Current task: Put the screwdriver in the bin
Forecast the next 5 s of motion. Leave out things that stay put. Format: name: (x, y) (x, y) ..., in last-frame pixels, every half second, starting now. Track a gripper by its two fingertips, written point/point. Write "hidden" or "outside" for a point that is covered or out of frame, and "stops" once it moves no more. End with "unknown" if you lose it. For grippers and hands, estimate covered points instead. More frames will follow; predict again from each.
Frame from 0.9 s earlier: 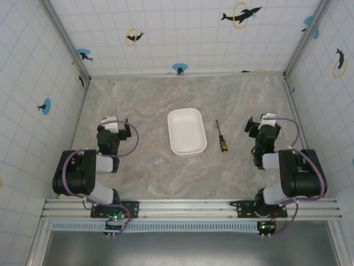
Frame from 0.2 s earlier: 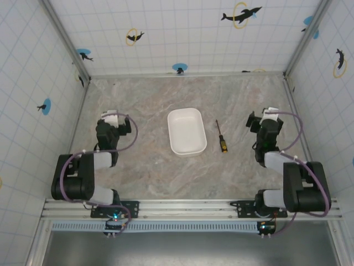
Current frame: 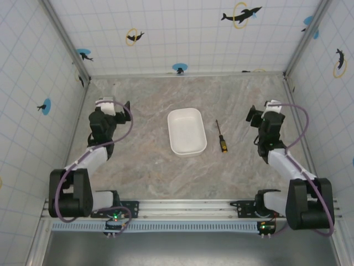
black and yellow screwdriver: (221, 137) (221, 137) (221, 137) (221, 137) (221, 137) (221, 136) (207, 100) (191, 110) (188, 123) (188, 134) (188, 136)
robot's left gripper: (110, 102)/(129, 103) (141, 121)/(157, 123) (140, 127)/(155, 128) (139, 128)/(155, 129) (138, 129)/(154, 130) stops
robot's right gripper: (253, 106)/(274, 111) (222, 133)/(238, 134) (217, 145)/(229, 144) (218, 144)/(227, 143) (218, 143)/(224, 143) (219, 143)/(223, 143) (209, 102)/(214, 103) (187, 117)/(192, 117) (186, 132)/(191, 132) (187, 140)/(191, 140) (187, 143)/(192, 143)

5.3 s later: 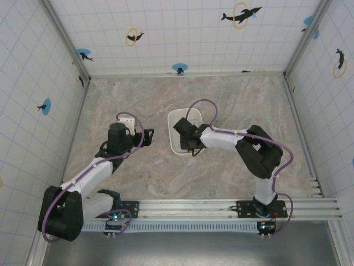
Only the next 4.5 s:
robot's left gripper: (136, 130)/(153, 131) (130, 125)/(148, 126) (118, 114)/(138, 116) (106, 120)/(125, 120) stops
robot's right gripper: (185, 143)/(193, 142) (189, 132)/(200, 130) (234, 114)/(246, 114) (261, 116)/(274, 119) (259, 119)/(271, 122) (256, 117)/(271, 121) stops

